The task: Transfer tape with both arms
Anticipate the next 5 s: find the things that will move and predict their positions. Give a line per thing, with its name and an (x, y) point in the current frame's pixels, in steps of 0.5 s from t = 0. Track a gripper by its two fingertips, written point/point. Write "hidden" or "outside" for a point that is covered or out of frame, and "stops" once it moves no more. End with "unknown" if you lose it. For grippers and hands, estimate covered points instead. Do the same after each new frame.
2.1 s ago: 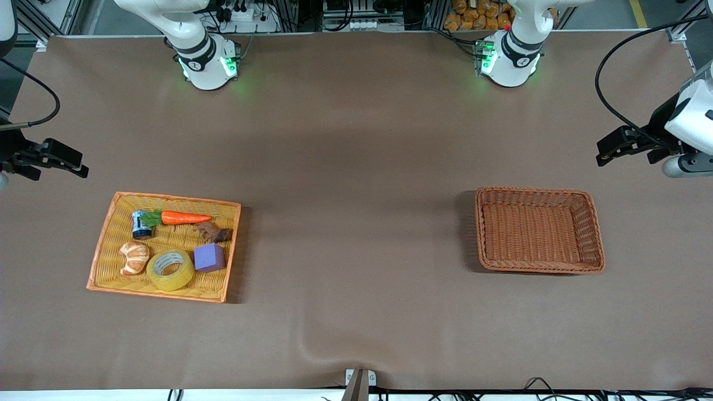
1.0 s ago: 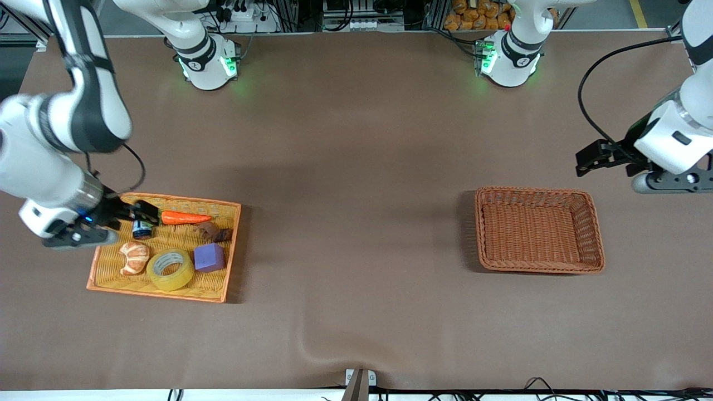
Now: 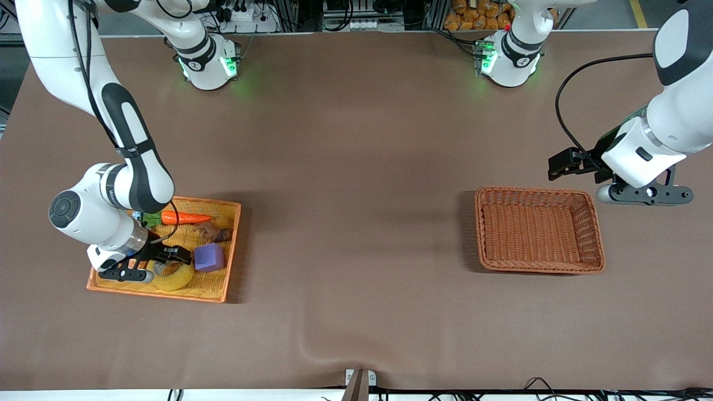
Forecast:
yellow tape roll: (170, 270) (170, 267) (170, 265) (168, 264) (170, 257) (249, 230) (349, 209) (362, 213) stops
robot's left gripper: (551, 177)/(594, 179) (551, 177)/(594, 179) (551, 177)/(594, 179) (552, 178)/(594, 180) (552, 178)/(595, 180) (552, 178)/(595, 180) (554, 179)/(596, 181) (551, 188)/(592, 189) (472, 209)/(509, 214) (381, 207)/(414, 210) (370, 212)/(400, 215)
robot's right gripper: (166, 260)/(188, 262) (177, 263)/(185, 264) (179, 263)/(185, 264) (179, 261)/(185, 262) (169, 256)/(175, 255) (265, 221)/(272, 222) (363, 207)/(370, 208) (370, 215)/(379, 217) (329, 220)/(360, 225) (205, 219)/(238, 225) (81, 210)/(121, 210)

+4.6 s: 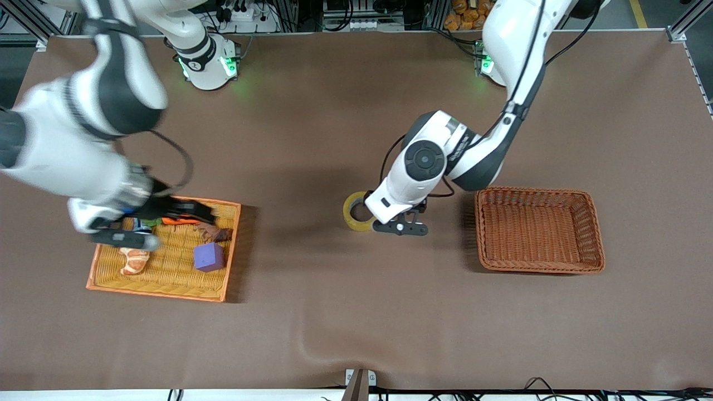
yellow tape roll: (361, 211) (361, 211) (361, 211) (365, 213) (426, 220) (480, 226) (498, 225) (516, 224) (526, 224) stops
robot's left gripper: (374, 207)/(406, 210) (368, 212)/(398, 215) (367, 211)/(394, 216) (378, 216)/(384, 217) (421, 226)/(429, 226) (506, 224)/(514, 223) (523, 221)/(530, 219) (537, 221)/(545, 221) (544, 228)/(564, 227) (587, 225)/(627, 225) (625, 183)/(675, 183)
robot's right gripper: (180, 217)/(213, 221) (73, 209)/(113, 209) (58, 208)/(99, 208) (57, 207)/(98, 207) (54, 206)/(94, 207) (58, 207)/(98, 206) (56, 207)/(97, 207) (49, 199)/(91, 198) (29, 167)/(73, 166) stops

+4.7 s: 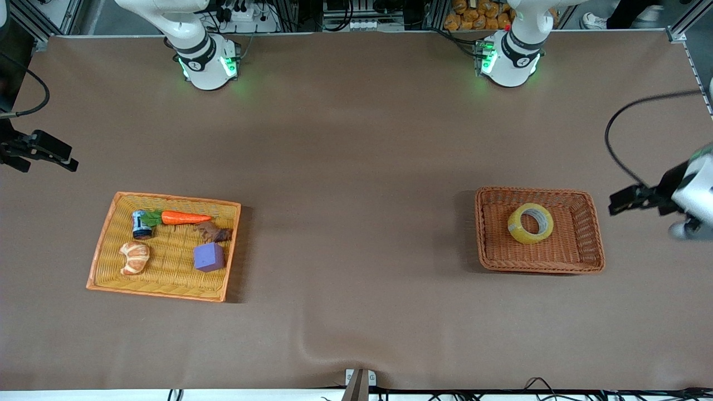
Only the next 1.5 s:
robot's left gripper: (613, 210)/(659, 210) (623, 176)/(674, 176) (614, 162)/(663, 162) (604, 159)/(652, 161)

